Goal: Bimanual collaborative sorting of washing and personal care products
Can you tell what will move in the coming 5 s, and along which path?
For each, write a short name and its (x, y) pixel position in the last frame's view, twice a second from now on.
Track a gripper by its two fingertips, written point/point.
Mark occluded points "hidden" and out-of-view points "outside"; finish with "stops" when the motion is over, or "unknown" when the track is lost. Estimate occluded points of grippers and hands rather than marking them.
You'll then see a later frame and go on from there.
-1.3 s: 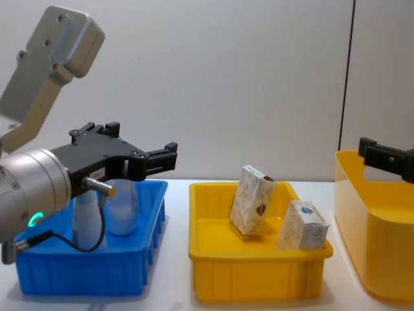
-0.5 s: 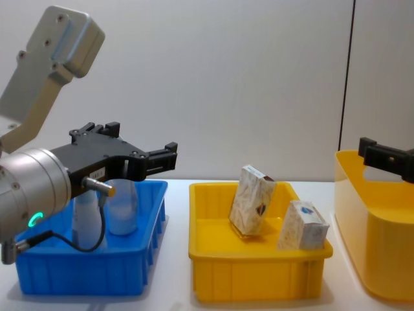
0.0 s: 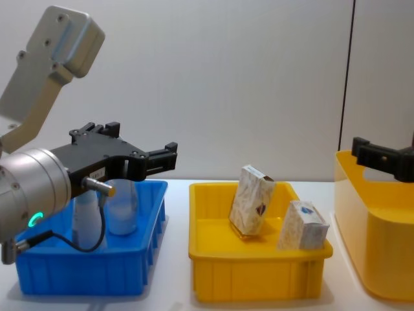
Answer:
white patterned soap box: (301, 236) (301, 236) (301, 236) (301, 236) (301, 236) (301, 236) (294, 235) (288, 226) (284, 194) (298, 143) (351, 145)
right gripper: (357, 146)/(413, 134) (332, 172)/(388, 162) (306, 198)/(361, 189) (282, 223)/(336, 215) (276, 227)/(331, 219) (277, 230)/(322, 221) (283, 228)/(307, 222) (277, 219)/(301, 214) (273, 187)/(297, 183) (289, 138)/(311, 134) (343, 140)/(359, 136)

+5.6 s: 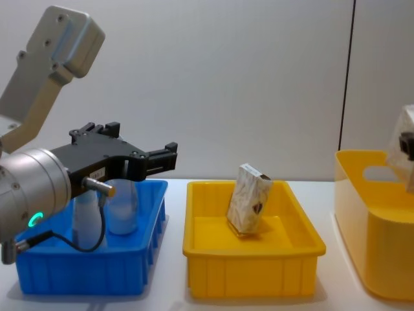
left gripper: (115, 129)/(172, 150) (115, 129)/(172, 150) (115, 129)/(172, 150) (108, 130)/(166, 152) (93, 134)/(152, 155) (71, 150)/(131, 169) (50, 172)/(111, 187) (55, 181)/(113, 194) (66, 181)/(118, 194) (79, 183)/(114, 191) (92, 184)/(110, 188)
right gripper: (403, 142)/(413, 139) (401, 156)/(413, 148) (396, 162)/(413, 151) (387, 154)/(413, 142) (382, 142)/(413, 129) (379, 137)/(413, 123) stops

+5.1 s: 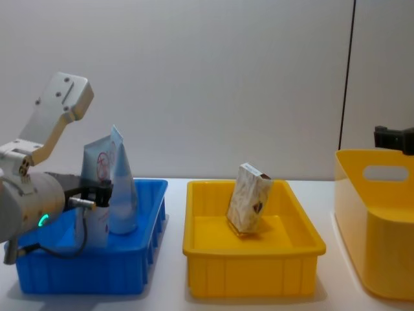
blue and white cleanser tube: (94, 201) (99, 158) (116, 123) (154, 99) (201, 87) (251, 76) (262, 74) (266, 74) stops
left gripper: (95, 185)/(109, 188) (98, 143)/(112, 146) (115, 111)/(129, 114) (153, 86)/(167, 91) (201, 73)/(215, 77) (252, 62)/(266, 65) (264, 59)/(277, 63) (268, 58)/(282, 62) stops
right gripper: (378, 135)/(413, 121) (378, 135)/(413, 121) (378, 135)/(413, 121) (378, 135)/(413, 121) (376, 135)/(413, 121) (372, 136)/(413, 121) (339, 139)/(392, 120) (299, 142)/(349, 118) (266, 139)/(310, 111) (259, 124)/(303, 95) (258, 117)/(301, 91)

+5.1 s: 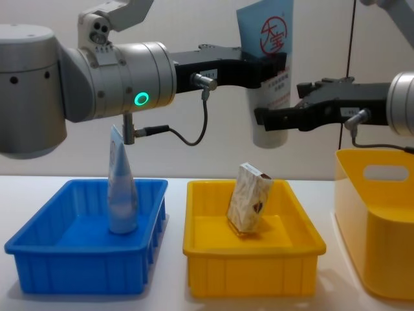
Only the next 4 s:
blue and white cleanser tube: (267, 72) (267, 73) (267, 74) (268, 76) (273, 78) (301, 83) (345, 99) (391, 128) (413, 172)
left gripper: (270, 58)/(283, 62) (270, 58)/(284, 62) (270, 58)/(285, 62) (264, 56)/(290, 63) (250, 52)/(300, 65) stops
right gripper: (257, 116)/(301, 90) (254, 115)/(290, 94) (250, 114)/(279, 98) (251, 112)/(273, 100) (263, 108)/(279, 99) (291, 110)/(307, 102) (333, 123)/(351, 116) (382, 146)/(398, 139) (410, 172)/(413, 166)

